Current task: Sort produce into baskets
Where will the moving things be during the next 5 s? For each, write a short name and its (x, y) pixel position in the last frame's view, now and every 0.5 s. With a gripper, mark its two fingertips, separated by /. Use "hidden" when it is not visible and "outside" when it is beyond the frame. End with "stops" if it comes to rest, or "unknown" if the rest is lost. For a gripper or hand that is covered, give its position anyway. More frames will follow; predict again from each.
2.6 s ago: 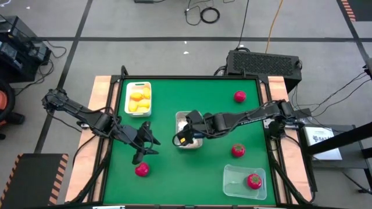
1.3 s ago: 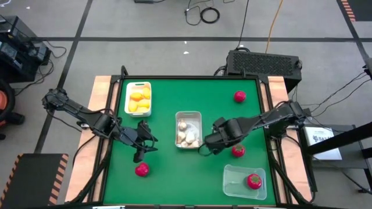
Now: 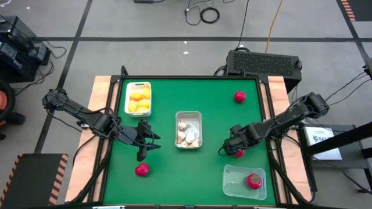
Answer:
red tomato: (238, 150) (238, 150) (238, 150) (236, 150) (221, 148) (228, 161) (238, 172) hidden hidden hidden hidden
robot's right gripper: (232, 149)/(244, 144) (232, 153)/(244, 149) (233, 155)/(244, 151) (230, 155)/(239, 150) (214, 152)/(223, 146) (222, 169)/(230, 162) (234, 180)/(244, 173) (237, 184)/(249, 177) (237, 184)/(249, 177) (238, 180)/(251, 174) (241, 181)/(254, 174)

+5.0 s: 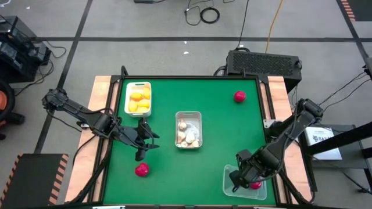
red tomato: (142, 170) (142, 170) (142, 170) (142, 170) (142, 170) (142, 170) (142, 167) (142, 167) (142, 167) (147, 166) (157, 162)
robot's left gripper: (160, 138)/(159, 147) (160, 139)/(159, 147) (153, 152)/(151, 160) (140, 168)/(137, 177) (143, 171)/(138, 182) (151, 164)/(142, 179) (149, 161)/(142, 175) (148, 160)/(140, 174) (147, 162)/(140, 174) (149, 162)/(144, 174) (161, 156)/(157, 169)
robot's right gripper: (241, 181)/(254, 174) (236, 184)/(249, 174) (226, 177)/(238, 167) (220, 168)/(230, 157) (220, 168)/(230, 156) (220, 168)/(229, 155) (218, 168)/(228, 156) (218, 169)/(228, 156) (217, 169)/(227, 157) (215, 171)/(224, 159) (209, 172)/(219, 161)

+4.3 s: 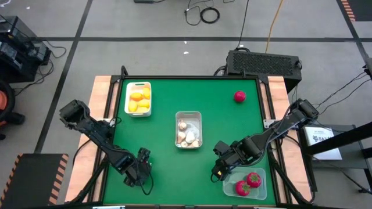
red tomato: (142, 167) (153, 163) (163, 159) (193, 167) (216, 172) (233, 178) (231, 186) stops
robot's left gripper: (147, 163)/(142, 175) (159, 159)/(155, 172) (170, 154)/(166, 168) (195, 162)/(192, 177) (235, 169)/(236, 185) (239, 170)/(240, 186) (239, 172)/(236, 190) (220, 155)/(219, 174) (186, 139)/(187, 157) (164, 130)/(167, 149) (158, 129)/(164, 146)
robot's right gripper: (216, 170)/(225, 158) (211, 172)/(221, 161) (201, 160)/(213, 151) (213, 156)/(222, 143) (236, 152)/(241, 137) (238, 147)/(244, 133) (236, 143)/(244, 131) (235, 132)/(246, 121) (232, 114)/(246, 105) (235, 100)/(249, 95) (234, 94)/(248, 90)

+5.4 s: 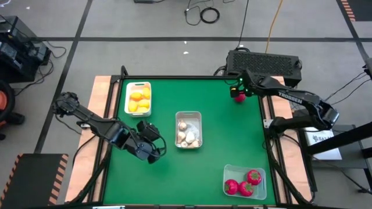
red tomato: (239, 96) (239, 96) (239, 98) (236, 99) (230, 107) (218, 144) (226, 174) (237, 179) hidden hidden hidden
robot's left gripper: (159, 132)/(165, 148) (161, 129)/(167, 144) (161, 129)/(167, 144) (162, 130)/(168, 145) (162, 131)/(165, 148) (165, 133)/(164, 151) (174, 140)/(170, 159) (175, 141)/(171, 160) (174, 141)/(172, 160) (179, 140)/(176, 158) (177, 120)/(177, 138)
robot's right gripper: (235, 92)/(249, 91) (233, 95)/(247, 94) (232, 101)/(245, 98) (234, 102)/(243, 99) (225, 110)/(234, 109) (208, 152)/(215, 152) (224, 179)/(235, 178) (235, 180)/(247, 177) (237, 181)/(252, 176) (225, 175)/(238, 167) (198, 157)/(203, 141)

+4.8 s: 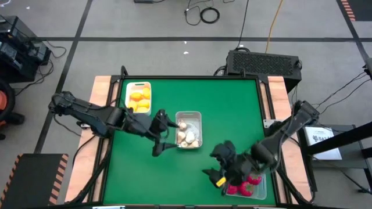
robot's left gripper: (180, 129)/(179, 147) (170, 108)/(172, 125) (163, 102)/(167, 117) (160, 110)/(161, 117) (156, 111)/(155, 116) (148, 112)/(148, 112) (144, 115)/(144, 115) stops
robot's right gripper: (204, 170)/(211, 156) (209, 135)/(211, 120) (228, 123)/(228, 116) (224, 124)/(224, 124) (228, 125)/(228, 125) (230, 125)/(230, 125) (230, 125)/(230, 125) (229, 121)/(229, 121) stops

